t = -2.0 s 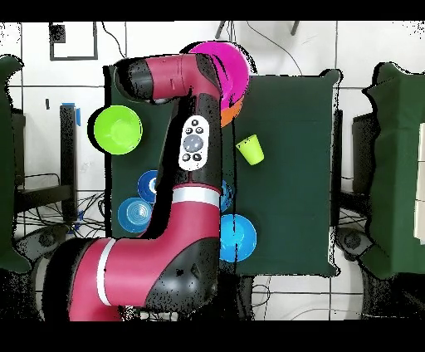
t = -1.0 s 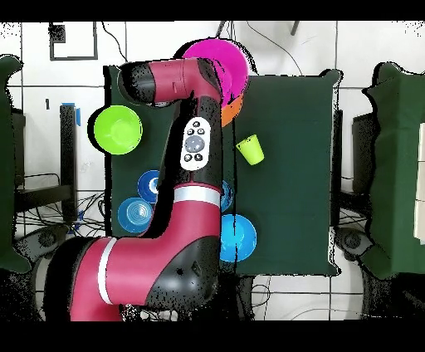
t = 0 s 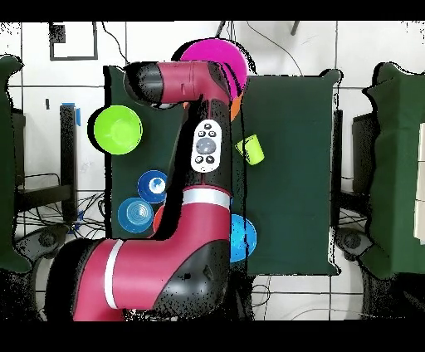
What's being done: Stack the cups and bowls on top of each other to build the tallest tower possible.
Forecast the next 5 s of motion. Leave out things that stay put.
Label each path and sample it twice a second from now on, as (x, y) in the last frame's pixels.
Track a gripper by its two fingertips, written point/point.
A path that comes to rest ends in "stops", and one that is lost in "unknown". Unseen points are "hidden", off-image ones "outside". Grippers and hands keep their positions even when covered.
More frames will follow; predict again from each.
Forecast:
gripper: (174, 81)/(187, 83) (175, 80)/(188, 83) (171, 81)/(184, 83) (170, 81)/(183, 84) (169, 82)/(183, 85) (170, 77)/(184, 80) (170, 73)/(184, 77) (168, 68)/(183, 71) (175, 88)/(191, 92) (185, 107)/(201, 112) (189, 125)/(205, 130)

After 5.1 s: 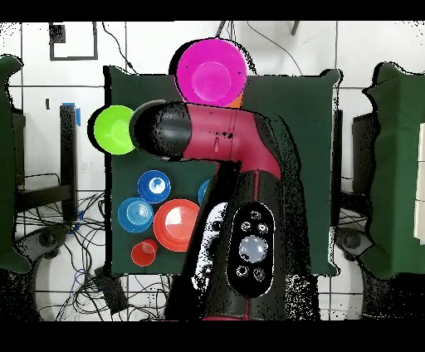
gripper: (190, 126)/(205, 131) (197, 146)/(212, 151) (203, 156)/(217, 161) (208, 154)/(222, 159) (212, 151)/(225, 156) (212, 153)/(224, 158) (214, 154)/(226, 158) (222, 136)/(235, 141) (226, 120)/(239, 124) (227, 115)/(241, 119) (235, 102)/(248, 107)

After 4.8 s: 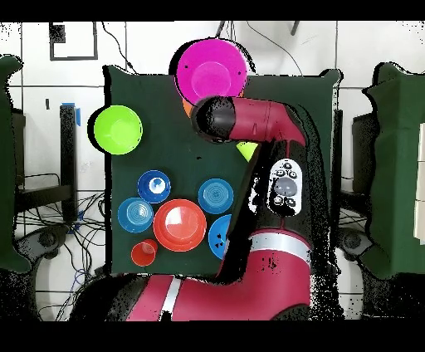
magenta bowl: (212, 74) (212, 68) (211, 67) (208, 72) (207, 75) (209, 79) (214, 80) (214, 80) (206, 83) (201, 84) (201, 84)
gripper: (228, 113)/(241, 117) (241, 97)/(254, 101) (246, 91)/(259, 95) (250, 90)/(262, 93) (253, 78)/(266, 81) (257, 69)/(270, 72) (259, 67)/(271, 71) (261, 66)/(273, 70) (258, 69)/(270, 72) (252, 73)/(265, 73) (248, 72)/(261, 73)

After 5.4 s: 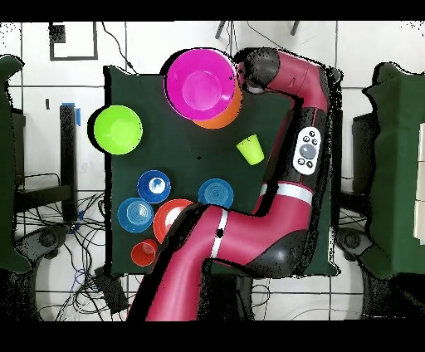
gripper: (246, 72)/(259, 73) (246, 71)/(259, 71) (248, 66)/(261, 66) (260, 58)/(273, 57) (268, 47)/(283, 46) (249, 38)/(266, 35) (221, 38)/(239, 36) (216, 40)/(235, 39) (222, 52)/(239, 51) (231, 57)/(231, 57) (226, 59)/(226, 59)

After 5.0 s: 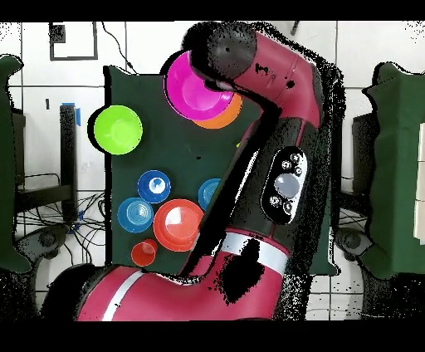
gripper: (227, 59)/(227, 59) (223, 55)/(223, 55) (222, 54)/(222, 54) (217, 54)/(217, 54) (209, 61)/(209, 61) (208, 68)/(208, 68) (213, 72)/(213, 72) (219, 73)/(219, 73) (231, 68)/(231, 68) stops

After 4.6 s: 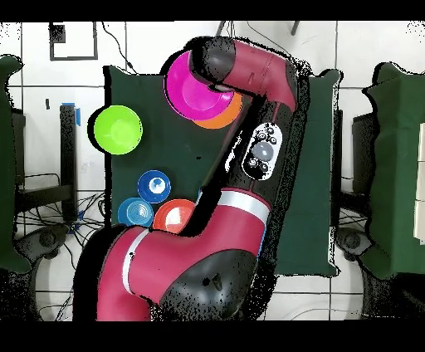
gripper: (232, 66)/(232, 66) (229, 67)/(229, 67) (222, 67)/(222, 67) (212, 68)/(212, 68) (207, 75)/(207, 75) (207, 89)/(207, 89) (208, 86)/(208, 86) (212, 82)/(212, 82) (215, 82)/(215, 82) (215, 80)/(215, 80) (219, 78)/(219, 78)

